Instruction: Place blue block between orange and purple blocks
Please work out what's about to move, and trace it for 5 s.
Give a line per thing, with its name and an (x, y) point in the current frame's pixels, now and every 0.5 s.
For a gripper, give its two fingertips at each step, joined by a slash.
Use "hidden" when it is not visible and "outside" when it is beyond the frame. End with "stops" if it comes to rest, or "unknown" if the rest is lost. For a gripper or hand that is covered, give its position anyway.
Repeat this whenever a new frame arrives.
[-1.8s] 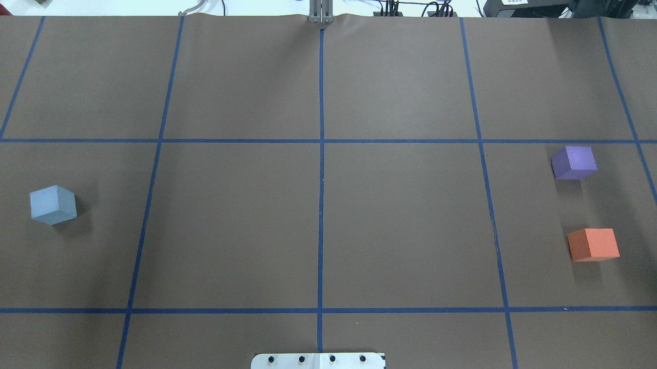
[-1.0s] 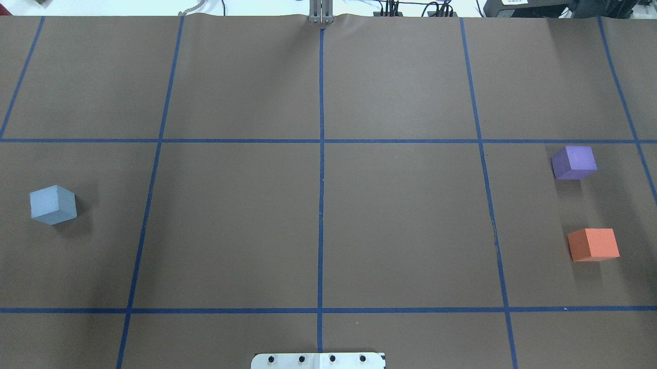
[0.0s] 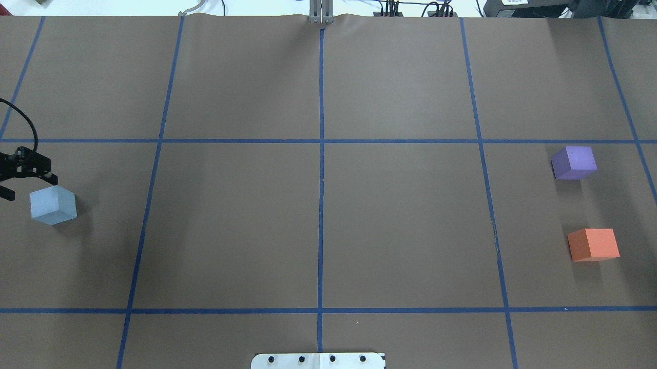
light blue block: (53, 205) (53, 205) (53, 205) (53, 205) (53, 205) (79, 192) (192, 186) (329, 197) (380, 200) (387, 211) (387, 211)
robot's left gripper: (13, 196)/(53, 182) (25, 209)/(66, 197) (24, 211)/(65, 201) (31, 213)/(72, 205) (38, 217)/(77, 211) (62, 209)/(88, 206) (182, 191)/(206, 190) (316, 207)/(341, 207) (370, 210)/(393, 210) (370, 215)/(404, 216) (364, 195)/(405, 194)

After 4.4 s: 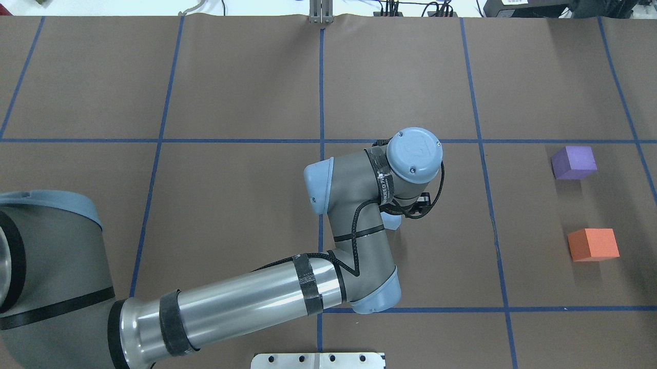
robot's left gripper: (370, 214)/(402, 215) (370, 205)/(410, 205) (294, 176)/(338, 172) (197, 178)/(240, 174) (181, 181)/(225, 177) stops
robot's right gripper: outside outside (633, 138)/outside (495, 158)/(533, 163) (406, 180)/(443, 183) (385, 191)/(423, 196) (376, 198)/(413, 202) (372, 207)/(410, 210) (372, 208)/(409, 211) (367, 208)/(400, 211) (371, 210)/(395, 212)

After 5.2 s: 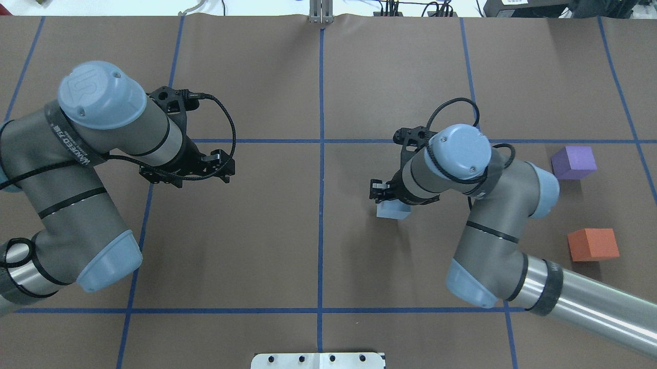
light blue block: (393, 202) (481, 187) (567, 187) (581, 193) (594, 199) (590, 200) (582, 198) stops
robot's left gripper: (183, 183)/(226, 179) (183, 183)/(226, 180) (183, 183)/(226, 180) (184, 184)/(227, 180) (184, 185)/(228, 179) (185, 185)/(228, 179) (185, 185)/(229, 179) (186, 185)/(229, 179) (186, 185)/(229, 179) (187, 184)/(230, 178) (158, 164)/(203, 159)
robot's right gripper: (379, 201)/(403, 204) (463, 183)/(488, 185) (546, 184)/(571, 184) (573, 194)/(597, 195) (575, 198)/(599, 198) (571, 198)/(594, 199) (564, 196)/(586, 196) (561, 198)/(584, 198) (556, 197)/(592, 197) (580, 192)/(618, 193) (623, 166)/outside

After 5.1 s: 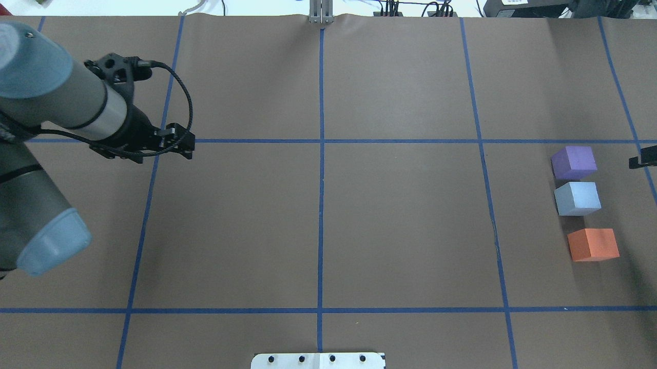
robot's left gripper: (144, 158)/(189, 155) (17, 116)/(63, 123) outside outside outside outside outside outside stops
robot's right gripper: (631, 164)/outside outside outside outside outside outside outside outside stops

